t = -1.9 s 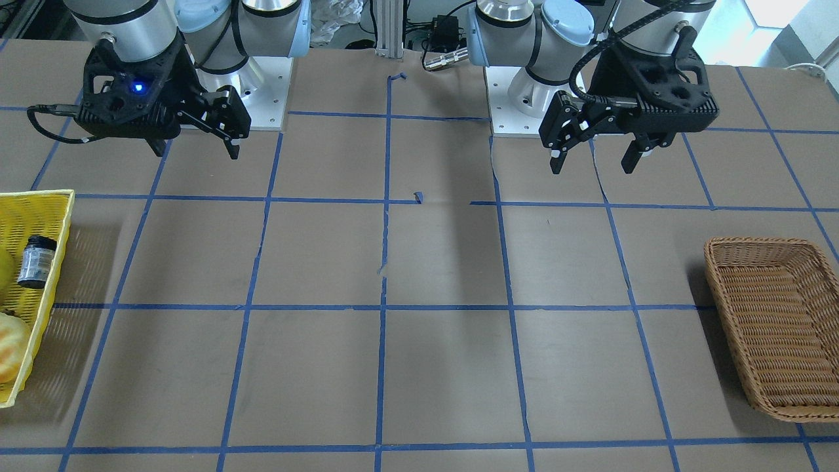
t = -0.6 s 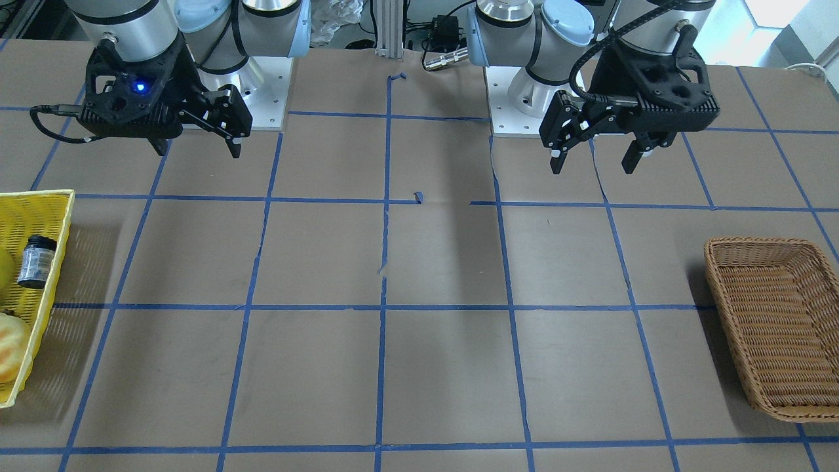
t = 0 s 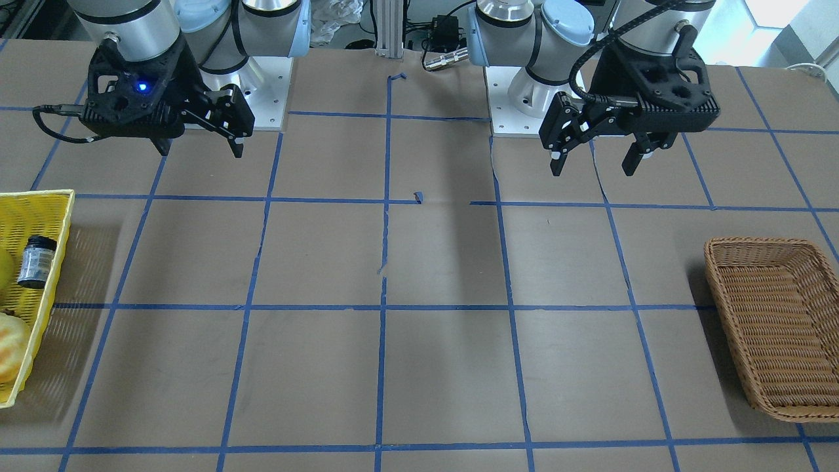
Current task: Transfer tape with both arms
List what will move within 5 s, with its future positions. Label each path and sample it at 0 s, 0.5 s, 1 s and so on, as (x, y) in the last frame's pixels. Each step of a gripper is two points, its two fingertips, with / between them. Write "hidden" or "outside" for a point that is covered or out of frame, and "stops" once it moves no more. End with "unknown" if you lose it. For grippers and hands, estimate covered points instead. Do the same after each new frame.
robot's right gripper: (237, 153)/(171, 151) (239, 153)/(172, 151) (239, 152)/(173, 151) (230, 156)/(162, 154) (174, 164)/(102, 169) (43, 202)/outside outside (3, 247)/outside (23, 245)/outside (16, 250)/outside (8, 240)/outside

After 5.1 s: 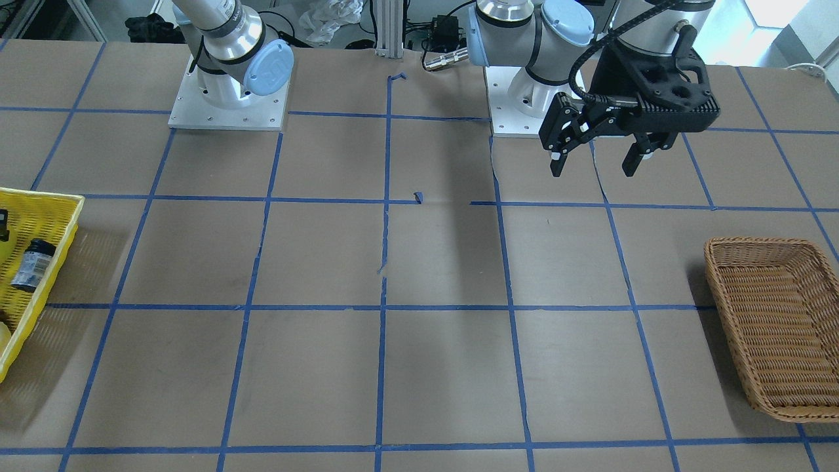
yellow tape roll: hidden hidden (231, 295) (285, 306) (357, 318) (380, 318) (392, 316) (391, 315) stops
robot's left gripper: (622, 172)/(557, 173) (622, 172)/(557, 173) (622, 172)/(557, 173) (622, 172)/(557, 173) (622, 173)/(557, 174) (620, 174)/(555, 175) (609, 183)/(546, 184) (532, 231)/(475, 231) (464, 279)/(414, 279) (437, 304)/(392, 304) (421, 307)/(406, 307)
robot's right gripper: (7, 237)/outside (1, 226)/outside (169, 263)/(155, 263) (330, 304)/(319, 301) (401, 314)/(391, 309) (421, 310)/(400, 303) (386, 304)/(334, 288) (257, 260)/(195, 250) (211, 209)/(144, 200) (230, 191)/(164, 186) (236, 171)/(172, 166)

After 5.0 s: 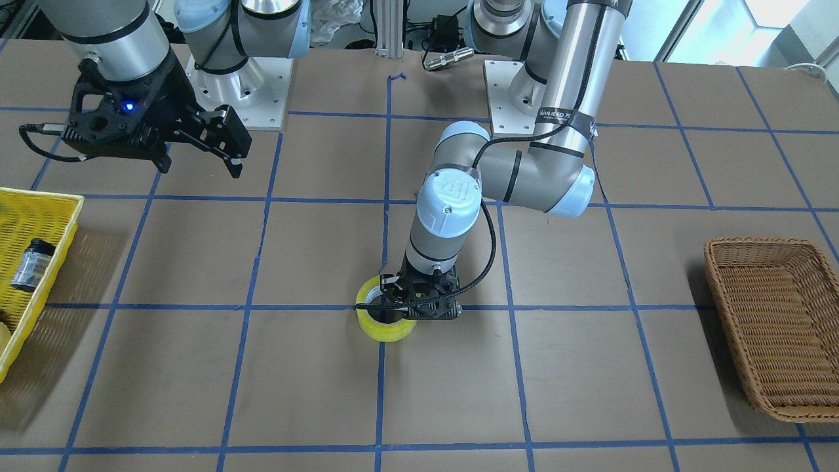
yellow tape roll: (387, 311) (499, 302) (611, 293) (722, 285) (764, 309) (787, 329) (776, 336) stops
robot's left gripper: (421, 307)/(405, 307) (454, 303)/(442, 303) (591, 301)/(579, 300) (755, 291)/(743, 289) (835, 312)/(822, 309) (821, 337)/(809, 334) (820, 346)/(803, 340) (785, 332)/(749, 323) (633, 272)/(595, 268) (586, 180)/(547, 179) (598, 162)/(543, 166)

